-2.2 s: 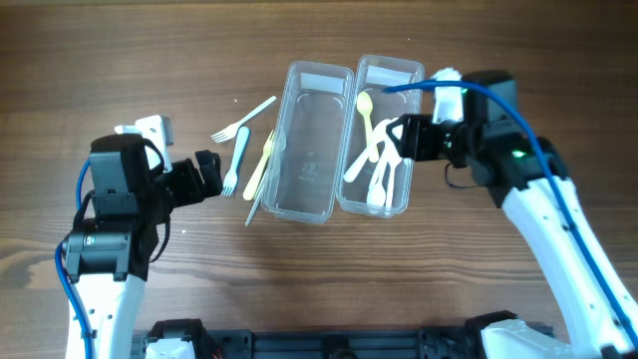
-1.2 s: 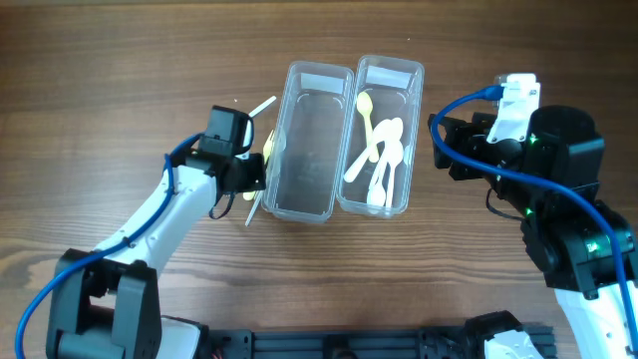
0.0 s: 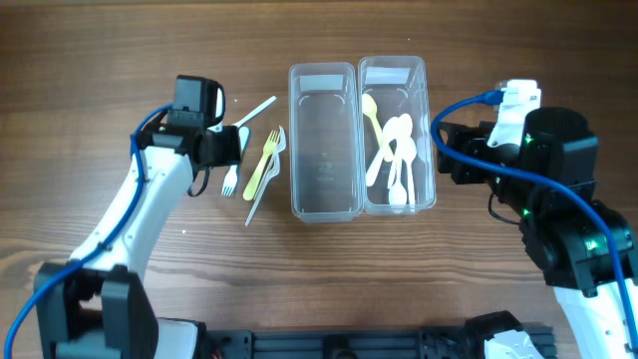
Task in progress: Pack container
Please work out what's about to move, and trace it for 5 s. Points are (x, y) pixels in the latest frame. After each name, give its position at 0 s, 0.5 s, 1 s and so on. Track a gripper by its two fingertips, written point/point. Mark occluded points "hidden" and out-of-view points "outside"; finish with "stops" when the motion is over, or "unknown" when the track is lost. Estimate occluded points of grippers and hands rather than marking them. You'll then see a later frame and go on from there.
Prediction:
blue plastic fork: (235, 162) (235, 162) (235, 162) (234, 163) (235, 157) (272, 133) (327, 144) (335, 162) stops
white plastic fork: (243, 120) (243, 120) (243, 120) (243, 120) (243, 120) (243, 120) (243, 120) hidden (243, 120) (243, 120) (256, 115)
robot's left gripper: (214, 149)/(237, 147) (217, 153)/(241, 157) (223, 159)/(245, 165) (229, 161)/(246, 166) (231, 169)/(233, 170) (287, 118)/(289, 118) (315, 137)/(332, 135) (262, 78)/(304, 91) (202, 102)/(233, 119) (232, 103)/(252, 125) (242, 116)/(249, 123)
robot's right gripper: (437, 126)/(477, 125) (435, 131)/(475, 132) (435, 135)/(474, 136) (435, 138)/(474, 139) (435, 138)/(474, 139) (435, 138)/(474, 139) (435, 137)/(474, 139) (436, 137)/(478, 138) (429, 146)/(468, 149) (428, 148)/(466, 151) (430, 155)/(466, 157)

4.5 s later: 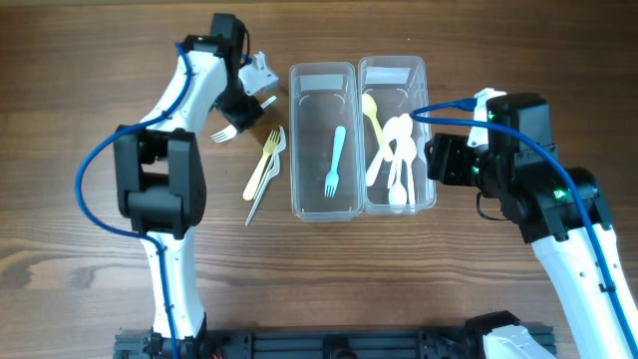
white plastic fork: (243, 120) (256, 115) (269, 110) (282, 106) (305, 142) (319, 164) stops
white plastic fork: (262, 190) (262, 190) (262, 190) (262, 190) (262, 190) (262, 190) (262, 190) (265, 192) (266, 164) (274, 124) (314, 119)
robot's left gripper: (232, 103)/(252, 125) (242, 116)/(249, 123) (244, 127)/(244, 127) (287, 102)/(287, 102) (322, 131)/(344, 133) (251, 157)/(277, 162) (248, 200)/(269, 204) (251, 217)/(266, 221) (259, 229)/(259, 229) (270, 167)/(271, 167) (314, 173)/(322, 175)
robot's right gripper: (428, 148)/(466, 151) (430, 155)/(466, 157) (431, 161)/(466, 163) (430, 156)/(465, 159) stops

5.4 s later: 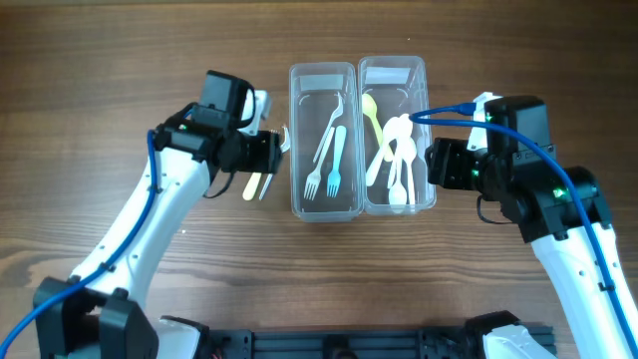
yellow plastic fork: (261, 166) (261, 166) (259, 166) (262, 156) (305, 130) (321, 172) stops
white plastic fork: (275, 163) (275, 163) (275, 163) (275, 163) (275, 163) (275, 163) (275, 163) (273, 163) (271, 164) (264, 170) hidden
robot's left gripper: (254, 153)/(282, 156) (243, 151)/(264, 160) (245, 157)/(266, 166) (251, 168)/(253, 169) (314, 123)/(316, 123) (284, 131)/(316, 136) (245, 141)/(268, 147) (264, 156)/(283, 162) (273, 163)/(276, 164) (267, 169)/(268, 169) (304, 116)/(307, 116)

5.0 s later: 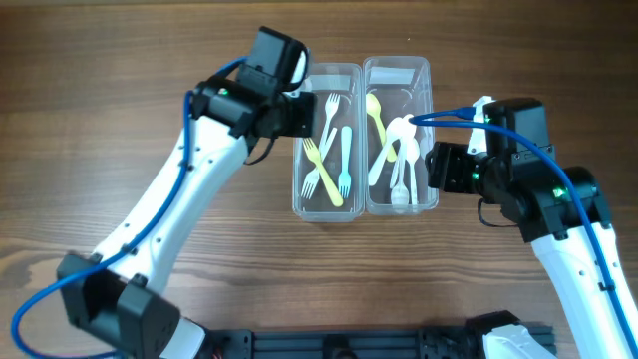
robot's left gripper: (304, 116)/(307, 116) (320, 123)/(337, 124) (244, 102)/(278, 108) (80, 191)/(162, 186) (69, 201)/(151, 191) stops
robot's right gripper: (428, 159)/(468, 162) (429, 152)/(468, 155) (453, 126)/(505, 126) (517, 186)/(592, 178) (507, 202)/(579, 194) (506, 203)/(578, 195) (510, 189)/(582, 188) (470, 192)/(527, 195) (470, 201)/(519, 211) (474, 202)/(521, 216) (474, 202)/(521, 216)

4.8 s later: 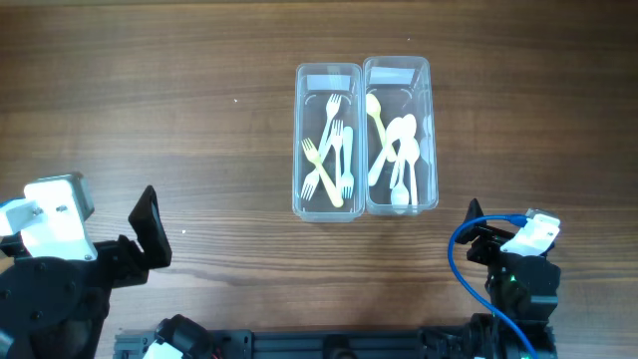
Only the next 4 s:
robot's left gripper: (68, 201)/(151, 191) (68, 201)/(151, 191) (68, 221)/(150, 213) (37, 212)/(116, 186) (109, 193)/(163, 173) (143, 198)/(189, 183) (152, 202)/(196, 187) stops

